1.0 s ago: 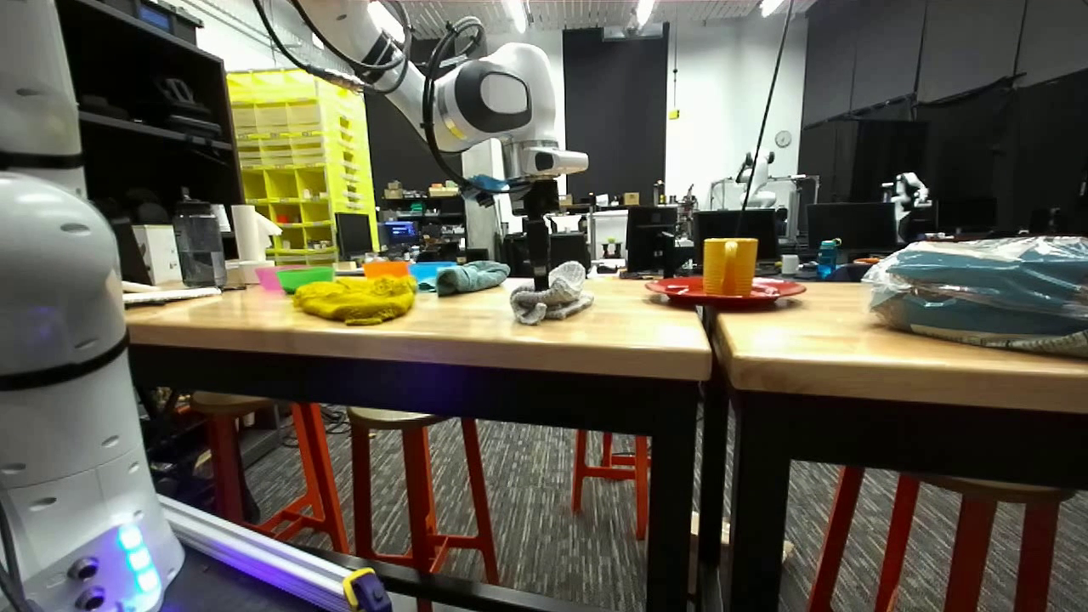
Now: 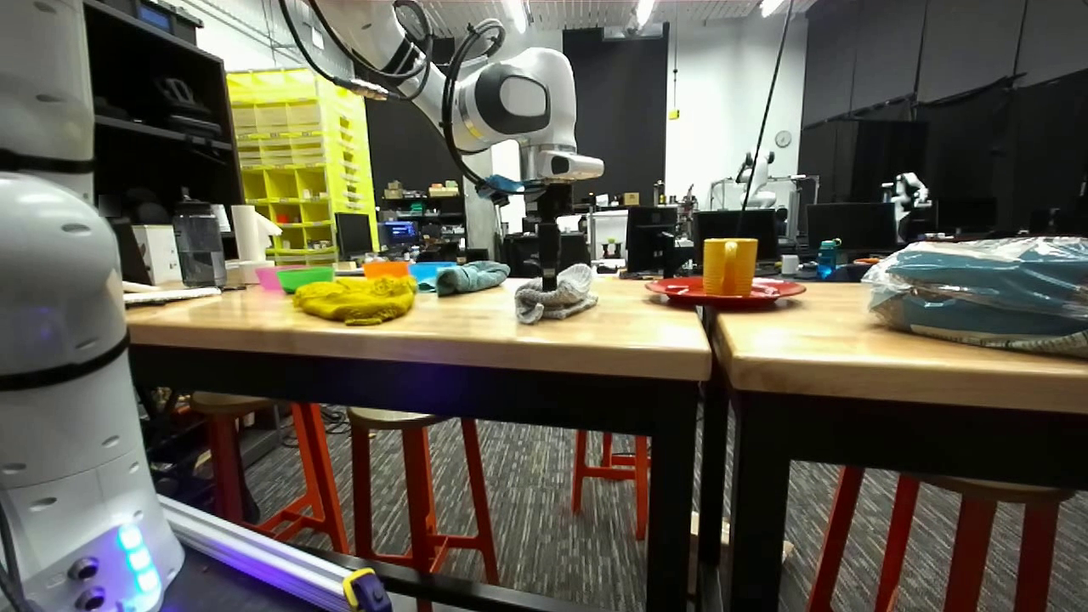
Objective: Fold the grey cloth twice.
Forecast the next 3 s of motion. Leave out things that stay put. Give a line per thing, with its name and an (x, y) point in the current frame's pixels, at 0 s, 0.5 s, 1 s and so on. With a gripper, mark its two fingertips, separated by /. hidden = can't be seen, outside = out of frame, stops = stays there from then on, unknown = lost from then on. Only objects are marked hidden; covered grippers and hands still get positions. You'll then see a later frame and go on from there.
gripper: (551, 294)/(552, 287) (555, 266)/(550, 259) (540, 243)/(521, 236) (519, 221)/(490, 216) (489, 208)/(455, 204) (458, 198)/(422, 196) (429, 194)/(392, 193)

